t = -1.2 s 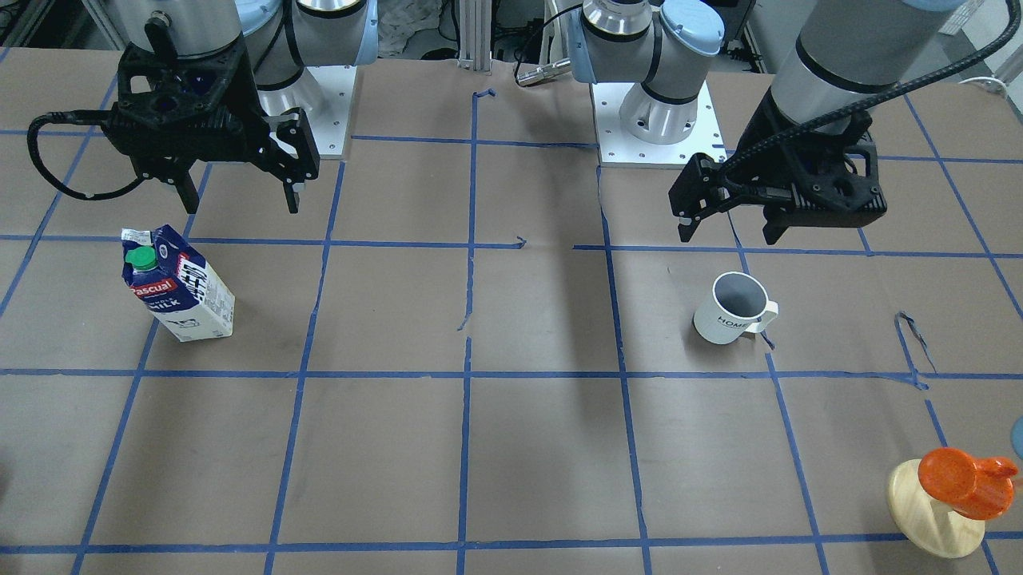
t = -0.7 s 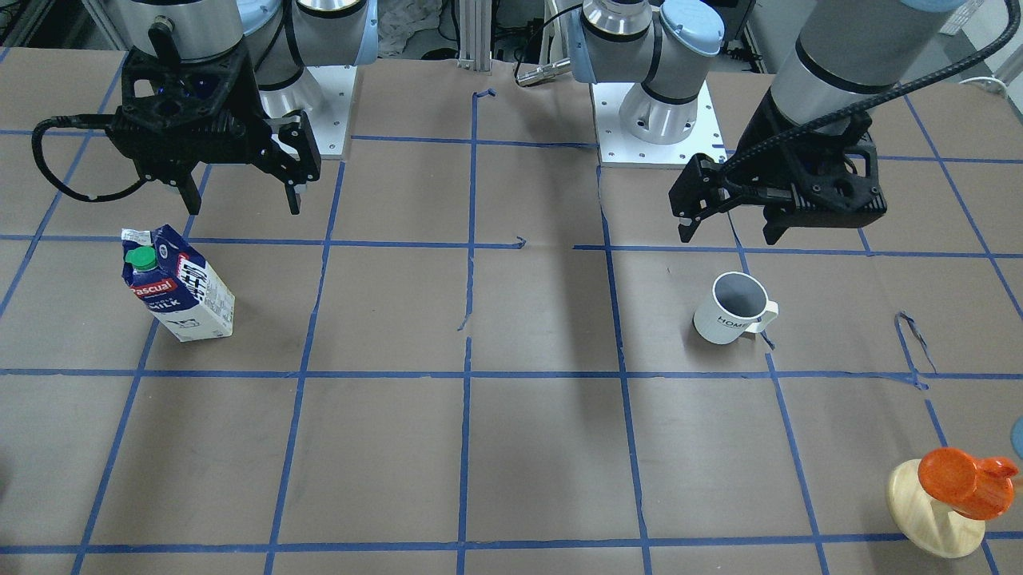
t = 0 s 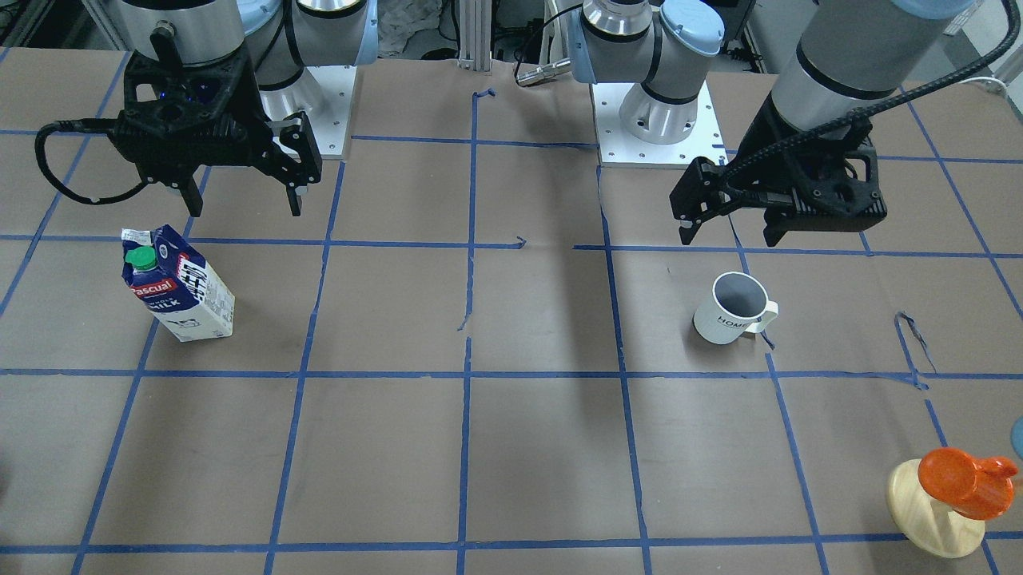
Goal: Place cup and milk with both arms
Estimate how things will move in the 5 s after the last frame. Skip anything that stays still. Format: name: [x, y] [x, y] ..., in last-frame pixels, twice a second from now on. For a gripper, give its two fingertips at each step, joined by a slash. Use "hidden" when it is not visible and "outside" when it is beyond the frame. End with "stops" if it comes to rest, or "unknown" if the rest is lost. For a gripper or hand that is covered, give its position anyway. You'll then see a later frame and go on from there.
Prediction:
robot's left gripper: [751, 162]/[680, 167] [748, 161]/[678, 166] [748, 161]/[677, 165] [755, 163]/[686, 168] [798, 169]/[736, 181] [824, 168]/[771, 186] [829, 169]/[785, 191] [794, 192]/[756, 213] [772, 214]/[736, 234] [762, 222]/[727, 241] [754, 230]/[727, 244]
robot's right gripper: [292, 206]/[203, 208] [295, 208]/[207, 211] [313, 198]/[228, 201] stops

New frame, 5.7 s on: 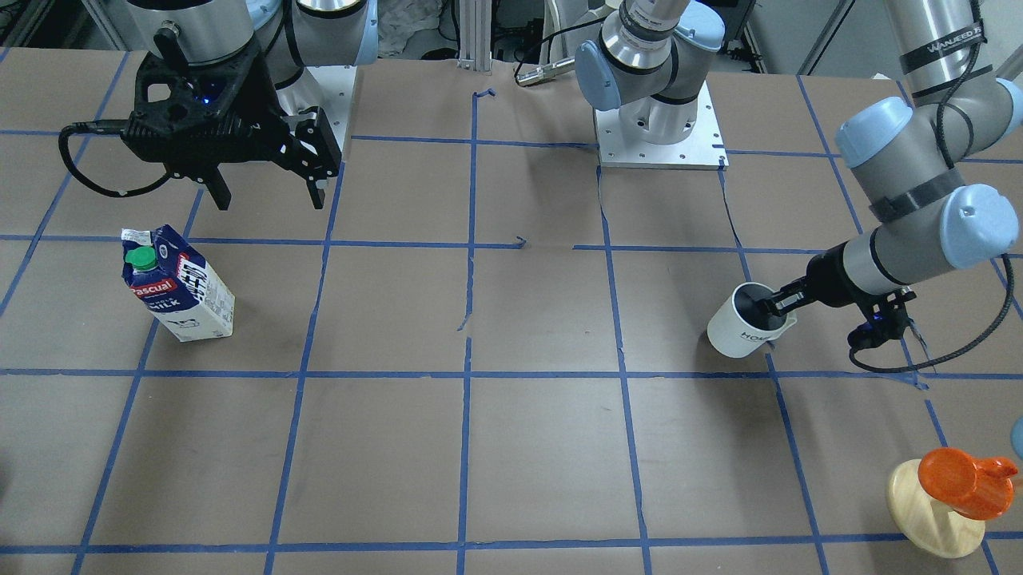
white mug: [746, 321] [686, 340] [626, 359] [566, 378] [499, 342] [472, 325] stops
robot's left gripper: [749, 245]/[747, 246] [790, 266]/[788, 268] [722, 302]/[719, 303] [595, 306]/[593, 308] [514, 284]/[512, 285] [480, 268]/[477, 269] [488, 272]/[486, 274] [496, 271]/[487, 277] [526, 265]/[483, 289] [591, 275]/[534, 291] [699, 248]/[639, 260]
robot's right gripper: [315, 198]/[230, 201] [315, 199]/[230, 201] [313, 199]/[229, 201] [312, 200]/[228, 202] [294, 211]/[210, 215] [211, 234]/[126, 240] [191, 244]/[110, 253] [182, 252]/[108, 263] [184, 249]/[113, 260] [185, 251]/[123, 261] [171, 257]/[142, 262]

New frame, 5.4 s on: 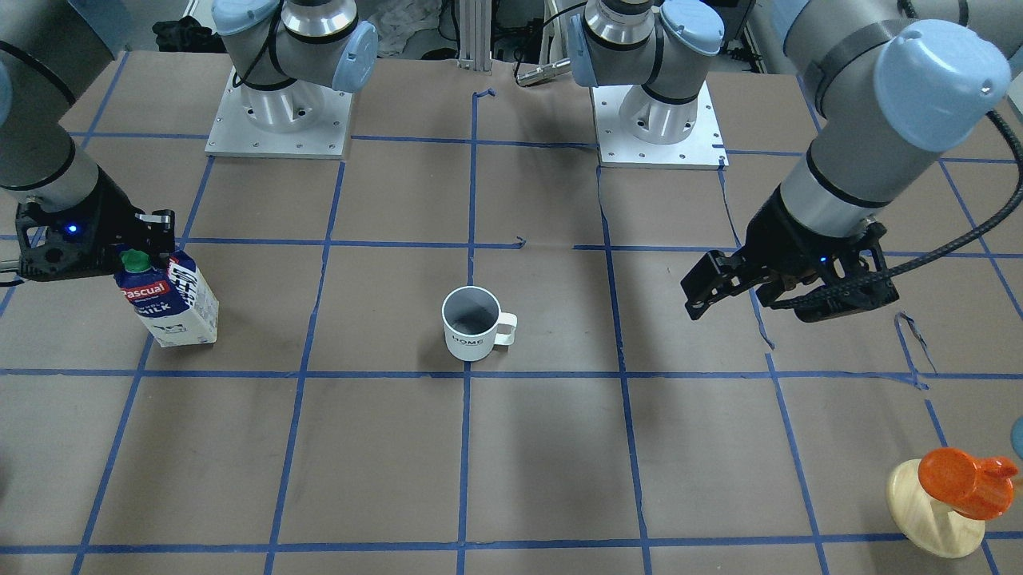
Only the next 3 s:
blue and white milk carton: [168, 294] [248, 297] [316, 300] [360, 303] [398, 305] stops
robot's left gripper: [750, 224]/[692, 240] [766, 203]/[704, 213] [775, 174]/[709, 184] [765, 171]/[699, 179] [766, 173]/[699, 182] [766, 168]/[698, 176] [762, 157]/[693, 165]
robot's right gripper: [163, 261]/[137, 265] [210, 270]/[183, 272] [338, 250]/[313, 251] [397, 249]/[372, 250] [401, 264]/[377, 264] [406, 266]/[370, 266] [407, 260]/[339, 260]

